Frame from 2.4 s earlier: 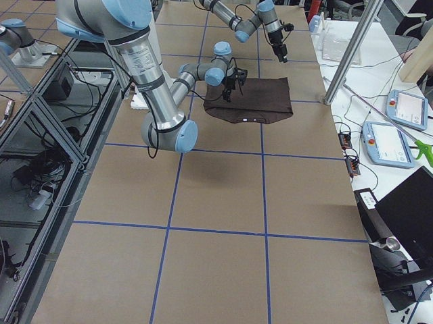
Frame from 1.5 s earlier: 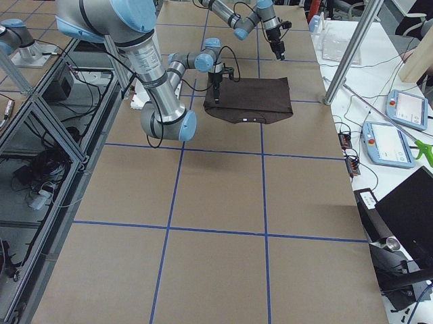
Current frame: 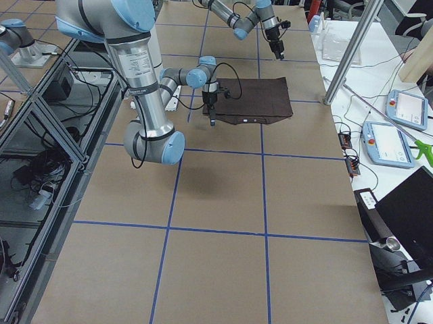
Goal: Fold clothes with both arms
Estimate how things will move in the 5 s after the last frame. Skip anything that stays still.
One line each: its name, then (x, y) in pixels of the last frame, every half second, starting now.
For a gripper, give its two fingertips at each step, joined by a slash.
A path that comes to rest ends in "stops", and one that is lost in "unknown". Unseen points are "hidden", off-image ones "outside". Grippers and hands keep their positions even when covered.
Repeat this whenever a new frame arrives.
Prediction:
robot's left gripper: (278, 60)/(282, 60) (278, 59)/(282, 59) (278, 59)/(282, 59) (278, 58)/(282, 58) (278, 58)/(282, 58) (278, 58)/(282, 58) (274, 59)/(278, 59) (244, 63)/(249, 61) (218, 76)/(222, 77) (209, 79)/(213, 82) (206, 78)/(210, 81)
robot's right gripper: (210, 119)/(212, 126) (218, 108)/(217, 117) (221, 105)/(213, 115) (216, 109)/(208, 117) (214, 110)/(207, 117) (211, 112)/(211, 113) (211, 109)/(211, 109) (210, 104)/(210, 104) stops

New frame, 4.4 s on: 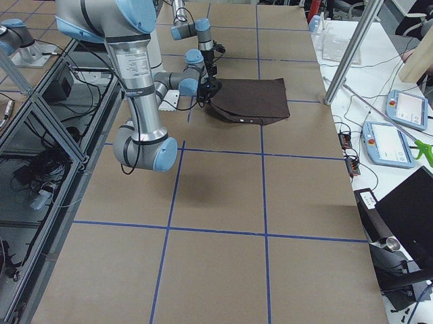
dark brown T-shirt: (248, 101) (248, 101) (248, 101) (247, 101) (246, 100) (234, 97) stops
robot's left gripper: (210, 79)/(214, 81) (207, 78)/(211, 81) (204, 79)/(208, 82) (204, 81)/(206, 82) (204, 80)/(204, 80) (192, 67)/(192, 67) (189, 57)/(189, 57) (212, 59)/(212, 59) (225, 64)/(225, 64) (243, 72)/(244, 72) (252, 63)/(257, 66)
robot's right gripper: (209, 103)/(209, 104) (209, 103)/(209, 104) (209, 104)/(209, 104) (209, 104)/(209, 104) (209, 103)/(209, 103) (196, 97)/(196, 97) (194, 83)/(194, 83) (218, 87)/(218, 88) (232, 96)/(231, 96) (249, 100)/(247, 102) (265, 94)/(258, 105)

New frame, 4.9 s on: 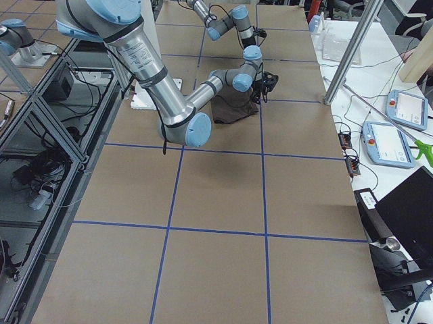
robot's left gripper: (253, 64)/(258, 67) (252, 53)/(254, 57) (266, 23)/(263, 29) (272, 0)/(266, 7) outside/(268, 0) outside outside/(258, 4) (252, 3)/(249, 6) (252, 3)/(248, 6) (254, 3)/(250, 6) (254, 9)/(251, 13)
robot's right gripper: (265, 95)/(258, 105) (265, 107)/(259, 120) (265, 143)/(264, 158) (264, 179)/(264, 198) (257, 191)/(260, 213) (256, 198)/(258, 220) (251, 204)/(252, 226) (247, 207)/(248, 229) (247, 208)/(247, 230) (247, 207)/(247, 230) (244, 212)/(248, 235)

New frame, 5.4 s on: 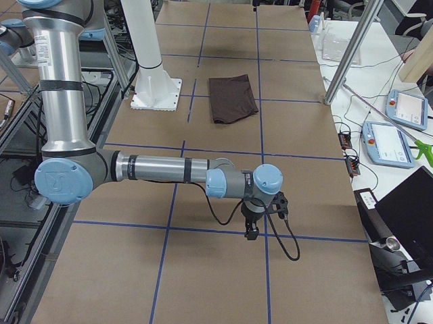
robot's left gripper: (257, 8)/(253, 13) outside/(256, 4) outside/(257, 1) outside stops
robot's right gripper: (244, 213)/(247, 235) (245, 211)/(249, 234) (246, 210)/(250, 232) (245, 206)/(249, 229) (244, 204)/(247, 227) (245, 204)/(248, 227) (246, 202)/(249, 225) (246, 201)/(250, 224) (247, 200)/(250, 223) (247, 197)/(251, 220) (248, 194)/(252, 217)

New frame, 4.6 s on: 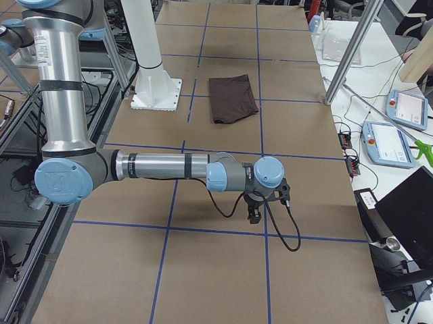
robot's right gripper: (247, 195)/(250, 218) (249, 193)/(253, 215) (257, 186)/(262, 208) (258, 182)/(264, 204) stops

